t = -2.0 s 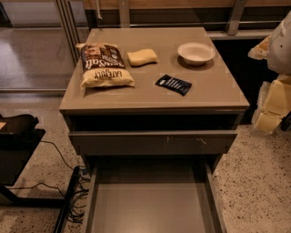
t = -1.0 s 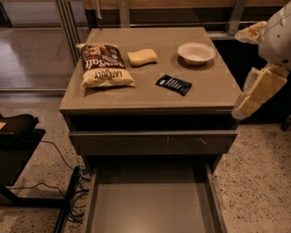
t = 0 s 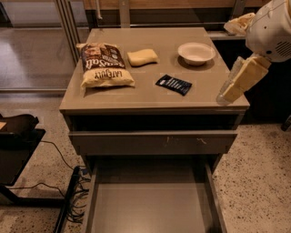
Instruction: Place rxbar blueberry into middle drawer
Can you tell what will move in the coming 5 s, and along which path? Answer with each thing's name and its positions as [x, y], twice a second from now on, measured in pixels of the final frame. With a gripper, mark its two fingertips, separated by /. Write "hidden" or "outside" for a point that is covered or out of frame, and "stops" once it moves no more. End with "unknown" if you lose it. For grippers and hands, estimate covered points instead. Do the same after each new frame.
robot gripper with yellow fingers: [221, 101]/[225, 26] [209, 91]/[214, 27] [199, 86]/[206, 33] [190, 86]/[199, 42] [183, 88]/[194, 49] [178, 91]/[190, 54] [175, 94]/[187, 60] [172, 101]/[185, 68] [171, 101]/[182, 73] [170, 98]/[179, 78] [171, 95]/[177, 81]

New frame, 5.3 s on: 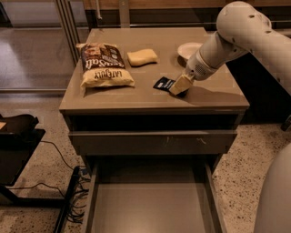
dark blue rxbar blueberry snack bar: [170, 87] [172, 89] [178, 91] [190, 97] [199, 113] [192, 135] [191, 143] [184, 152] [171, 172] [167, 183] [169, 187]
robot gripper with yellow fingers: [171, 92]/[176, 84] [173, 94]/[177, 85] [180, 96]/[183, 87] [193, 105]/[196, 92] [202, 123]/[205, 106] [195, 145]/[197, 128] [194, 153]/[196, 136] [187, 161]/[189, 144] [172, 180]/[175, 165] [168, 191]/[172, 176] [169, 195]/[174, 181]

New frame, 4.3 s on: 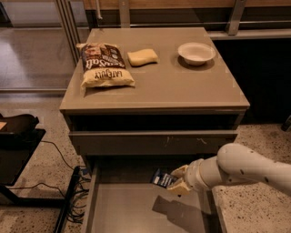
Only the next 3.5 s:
dark blue rxbar blueberry snack bar: [167, 182] [168, 186] [169, 187] [169, 187] [169, 190] [167, 193] [166, 195] [165, 197]
robot gripper with yellow fingers: [168, 189]/[172, 174] [169, 193]/[173, 179] [169, 195]/[174, 181] [169, 195]/[174, 182] [169, 197]/[174, 184] [168, 200]/[173, 187] [166, 202]/[172, 189] [165, 204]/[171, 190]

